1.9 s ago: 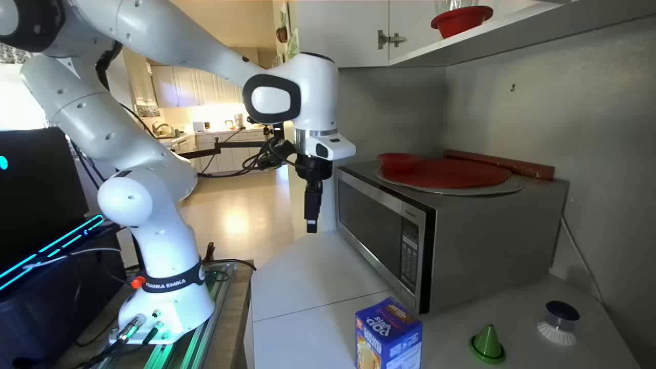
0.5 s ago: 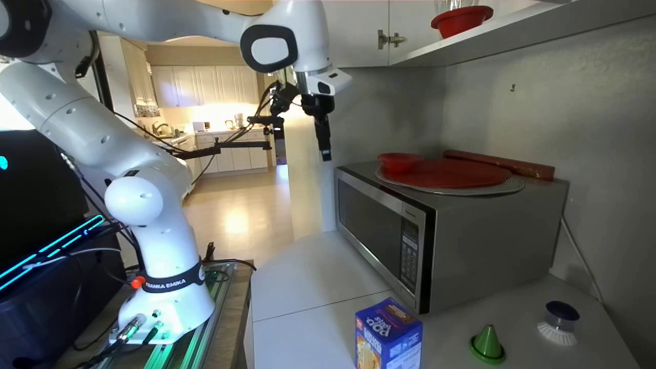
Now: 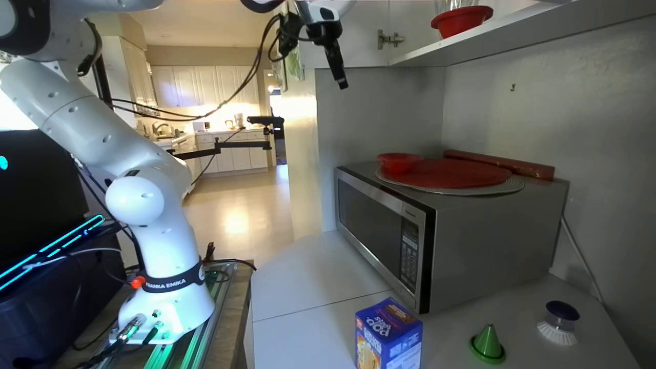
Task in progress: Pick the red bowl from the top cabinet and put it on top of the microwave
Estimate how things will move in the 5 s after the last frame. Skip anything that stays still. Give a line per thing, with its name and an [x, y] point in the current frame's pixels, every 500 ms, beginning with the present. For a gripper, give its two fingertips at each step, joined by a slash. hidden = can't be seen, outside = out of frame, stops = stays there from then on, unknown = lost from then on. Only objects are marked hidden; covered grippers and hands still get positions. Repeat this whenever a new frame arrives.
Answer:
gripper: [344, 90]/[341, 72] [366, 38]/[363, 15] [395, 22]/outside [398, 22]/outside [398, 23]/outside [404, 25]/outside [430, 17]/outside [444, 10]/outside [447, 12]/outside [450, 15]/outside [452, 8]/outside

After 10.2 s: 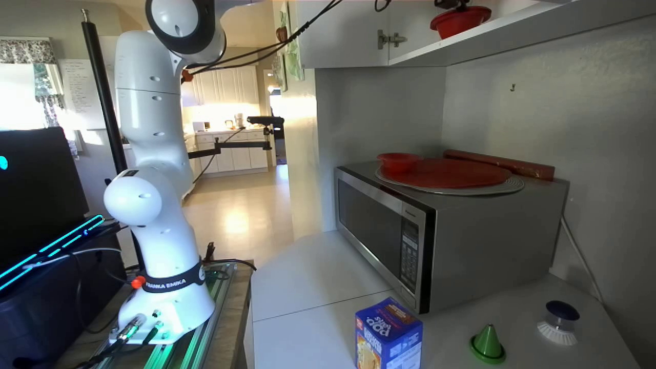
red bowl: [460, 21] [460, 22] [460, 22] [460, 22] [460, 22] [460, 21] [460, 20] [460, 19] [460, 14] [460, 10] [459, 7]
gripper: [463, 9]/[466, 2] [465, 9]/[467, 1] [465, 9]/[467, 1] [464, 10]/[467, 1] [463, 11]/[465, 2] [463, 10]/[465, 2] [463, 8]/[465, 0] [462, 6]/outside outside stops

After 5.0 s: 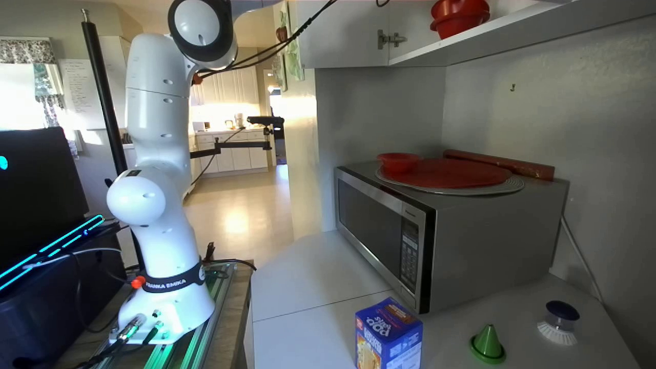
red bowl: [459, 7] [459, 2] hidden hidden hidden [421, 67] [440, 104] [456, 129] [459, 141] [461, 148] [471, 157]
gripper: outside outside outside outside outside [423, 51]/[423, 50] [440, 89]/[440, 88] [456, 115]/[456, 115] [458, 128]/[458, 128] [460, 133]/[460, 132] [471, 139]/[471, 139]

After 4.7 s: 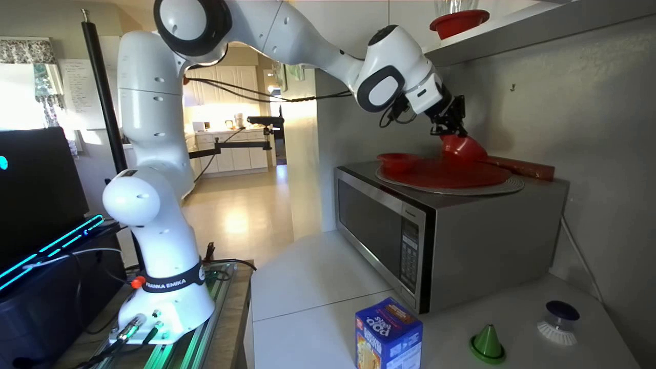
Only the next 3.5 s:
red bowl: [463, 151] [479, 162] [474, 161] [468, 166] stops
gripper: [463, 135]/[463, 135] [476, 144]/[477, 143] [471, 145]/[473, 141] [464, 145]/[473, 126] [449, 152]/[465, 125] [429, 130]/[442, 104] [391, 102]/[395, 83] [372, 88]/[371, 75]

